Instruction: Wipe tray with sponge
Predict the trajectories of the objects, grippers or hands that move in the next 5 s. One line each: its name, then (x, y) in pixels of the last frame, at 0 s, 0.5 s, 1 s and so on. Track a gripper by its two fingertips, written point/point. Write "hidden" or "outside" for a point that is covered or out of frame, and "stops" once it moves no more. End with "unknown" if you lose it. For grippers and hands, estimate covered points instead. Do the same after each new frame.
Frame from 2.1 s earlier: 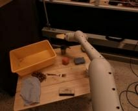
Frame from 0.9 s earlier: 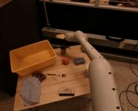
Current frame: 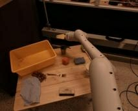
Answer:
robot's right gripper: (57, 37)/(67, 37) (64, 39)/(74, 37) (69, 43)/(76, 38) (67, 45)/(74, 38) (66, 55)/(73, 47) (70, 57)/(77, 49) (73, 60)/(78, 51) (73, 62)/(77, 53) (73, 66)/(76, 57) (75, 64)/(77, 60) (76, 60)/(77, 60)

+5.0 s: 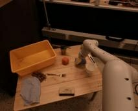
blue sponge: (80, 61) (80, 54) (73, 41) (60, 33) (47, 33) (39, 40) (37, 48) (39, 53) (40, 57) (45, 49) (44, 45)
robot's right gripper: (76, 60)/(77, 60) (76, 52)/(77, 51) (70, 40)/(70, 39) (57, 33)/(57, 32) (42, 32)/(42, 31) (33, 39)/(33, 38) (32, 47)/(32, 47) (34, 52)/(34, 52) (36, 56)/(36, 55) (42, 49)/(42, 49) (40, 45)/(40, 44)

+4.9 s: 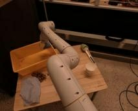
blue sponge: (45, 45) (38, 46) (32, 51) (32, 55) (38, 56) (44, 51) (42, 47) (38, 50) (37, 54) (36, 58) (37, 57)
robot's right gripper: (41, 45)/(42, 45) (33, 45)/(33, 45) (26, 51)/(26, 50) (28, 55)/(28, 55) (34, 57)/(34, 56) (40, 51)/(40, 50) (39, 47)/(39, 47) (32, 49)/(32, 48) (27, 54)/(27, 53) (28, 58)/(28, 57) (35, 56)/(35, 56)

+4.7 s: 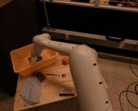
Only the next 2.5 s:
blue sponge: (35, 59) (38, 56) (41, 52) (40, 52) (36, 54) (31, 57)
robot's right gripper: (30, 58)/(30, 58) (38, 54)/(38, 53) (40, 51)/(40, 50) (37, 49)/(37, 49) (32, 50)/(32, 49) (25, 56)/(25, 55)

